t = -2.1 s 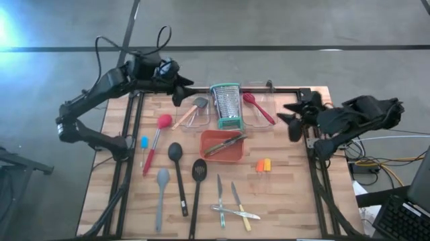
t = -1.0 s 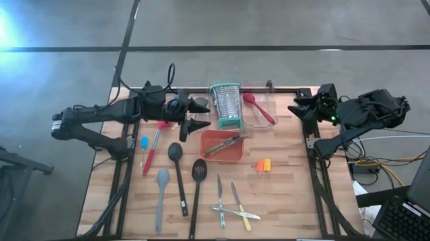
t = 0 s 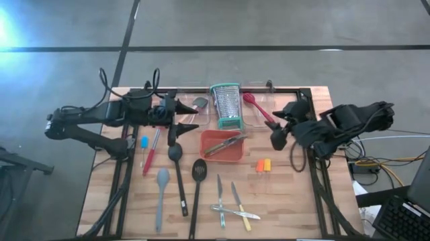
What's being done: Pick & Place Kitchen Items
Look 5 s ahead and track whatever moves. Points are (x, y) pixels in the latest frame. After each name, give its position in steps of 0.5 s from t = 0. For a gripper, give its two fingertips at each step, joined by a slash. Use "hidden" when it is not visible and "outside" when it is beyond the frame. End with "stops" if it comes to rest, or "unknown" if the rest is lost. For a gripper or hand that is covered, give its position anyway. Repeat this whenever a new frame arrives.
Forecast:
large red spoon with metal shaft: (156, 142) (156, 142) (156, 142) (156, 142) (156, 142) (156, 142) (157, 139) (159, 133) (153, 115) (179, 90) (201, 79)
robot's left gripper: (198, 112)/(199, 126) (186, 122)/(187, 135) (161, 125)/(167, 134) (147, 135)/(156, 141) (149, 136)/(158, 142) (153, 137)/(161, 143) (156, 140)/(159, 141) (162, 132)/(164, 133) (159, 114)/(161, 115) (189, 94)/(190, 96) (209, 94)/(208, 96)
robot's right gripper: (265, 122)/(272, 114) (251, 130)/(258, 120) (276, 119)/(284, 113) (279, 119)/(287, 113) (279, 120)/(287, 114) (279, 120)/(287, 114) (279, 120)/(287, 114) (278, 122)/(286, 116) (278, 123)/(286, 117) (246, 124)/(252, 115) (218, 131)/(224, 121)

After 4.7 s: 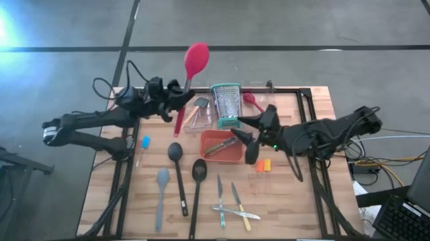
large red spoon with metal shaft: (190, 80) (208, 78) (227, 84) (232, 86) (231, 80) (242, 75) (265, 94) (272, 112) (265, 111) stops
robot's left gripper: (196, 92)/(196, 93) (213, 96)/(212, 98) (228, 104)/(227, 106) (231, 108)/(228, 110) (229, 106)/(220, 113) (223, 93)/(216, 100) (199, 83)/(201, 92) (192, 82)/(194, 91) stops
robot's right gripper: (232, 129)/(238, 118) (215, 127)/(222, 117) (208, 125)/(214, 115) (210, 119)/(211, 117) (221, 117)/(222, 115) (256, 112)/(257, 110) (279, 118)/(280, 116) (283, 128)/(284, 127) (274, 123)/(275, 123) (270, 124)/(271, 123) (267, 119)/(273, 116)

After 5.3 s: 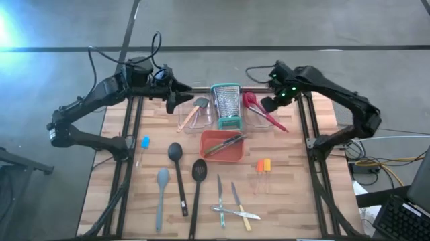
silver table knife: (236, 212) (236, 212) (236, 212) (236, 212) (236, 212) (236, 212) (236, 212) (236, 212) (236, 212) (239, 211) (242, 202)
robot's left gripper: (191, 89)/(194, 97) (189, 94)/(191, 102) (189, 95)/(191, 102) (195, 123)/(195, 133) (217, 175)/(214, 186) (227, 195)/(225, 206) (229, 203)/(227, 214) (230, 205)/(228, 216) (228, 206)/(225, 215) (228, 210)/(228, 212) (235, 198)/(235, 201)
robot's right gripper: (267, 111)/(274, 108) (270, 119)/(275, 116) (257, 143)/(261, 137) (271, 148)/(276, 143) (279, 145)/(283, 141) (283, 142)/(286, 138) (283, 138)/(286, 134) (283, 138)/(286, 134) (284, 137)/(287, 133) (286, 135)/(288, 133) (288, 134)/(290, 131)

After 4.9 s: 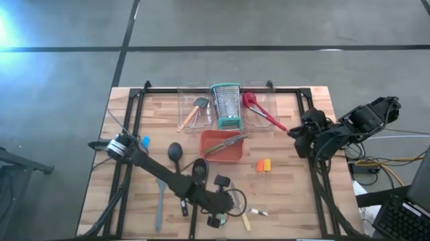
silver table knife: (242, 209) (242, 173) (243, 137) (237, 140) (232, 142) (226, 145) stops
robot's left gripper: (234, 204)/(233, 206) (237, 166)/(237, 169) (232, 138)/(233, 140) (227, 142)/(227, 145) (220, 143)/(221, 144) (220, 146)/(220, 148) (222, 143)/(223, 151) (203, 135)/(205, 144) (156, 133)/(161, 141) (143, 142)/(149, 150) (142, 140)/(148, 145)

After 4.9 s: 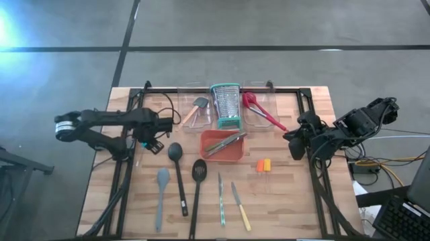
small blue spatula with clear handle: (143, 149) (143, 149) (143, 149) (143, 149) hidden (148, 146) stops
robot's left gripper: (141, 141)/(147, 146) (141, 145)/(148, 148) (139, 148)/(146, 150) (141, 149)/(144, 150) (144, 146)/(147, 147) (159, 139)/(159, 139) (152, 133)/(155, 136) (141, 134)/(147, 143) (137, 138)/(144, 147) (140, 142)/(146, 151) (144, 137)/(148, 146)

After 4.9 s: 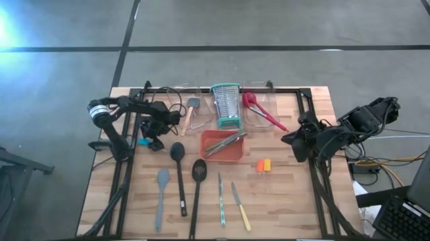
robot's left gripper: (144, 137)/(149, 147) (146, 139)/(147, 142) (155, 135)/(155, 135) (156, 133)/(157, 135) (149, 131)/(154, 135) (141, 139)/(149, 143) (139, 143)/(147, 146) (138, 138)/(146, 142) (140, 143)/(146, 145) (145, 141)/(146, 142) (151, 132)/(152, 132)

